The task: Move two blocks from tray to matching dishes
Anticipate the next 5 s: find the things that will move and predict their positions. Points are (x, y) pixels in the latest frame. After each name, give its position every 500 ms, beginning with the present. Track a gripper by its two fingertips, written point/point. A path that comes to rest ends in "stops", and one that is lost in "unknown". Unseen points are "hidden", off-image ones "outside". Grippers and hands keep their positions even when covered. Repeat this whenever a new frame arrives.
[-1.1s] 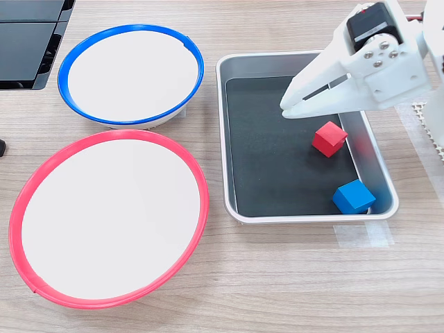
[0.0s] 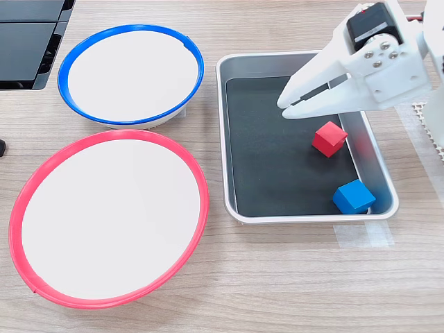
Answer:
red cube: (330, 139) (330, 139) (330, 139) (260, 155) (174, 174) (113, 221) (103, 228) stops
blue cube: (354, 198) (354, 198) (354, 198) (354, 198) (354, 198) (354, 198) (354, 198) (354, 198) (342, 186) (259, 116) (144, 65)
white robot gripper: (278, 105)/(284, 114) (294, 121)/(308, 122) (310, 138)/(332, 130) (243, 154)/(271, 146) (155, 170)/(189, 164) (238, 144)/(269, 137) (326, 159)/(349, 148) (335, 193)/(360, 180) (323, 191)/(350, 178) (242, 115)/(272, 111) (130, 29)/(169, 42)

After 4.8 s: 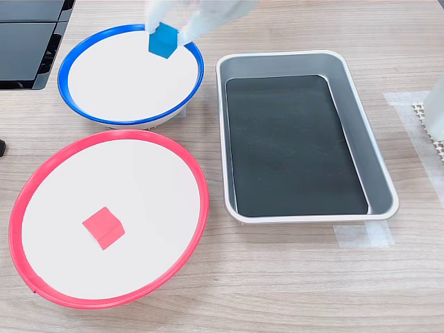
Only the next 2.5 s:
blue cube: (164, 40) (114, 103) (117, 99) stops
white robot gripper: (150, 31)/(180, 43) (99, 26)/(152, 40) (218, 73)/(234, 84) (274, 100)/(277, 109) (281, 105)/(283, 114) (281, 106)/(284, 114)

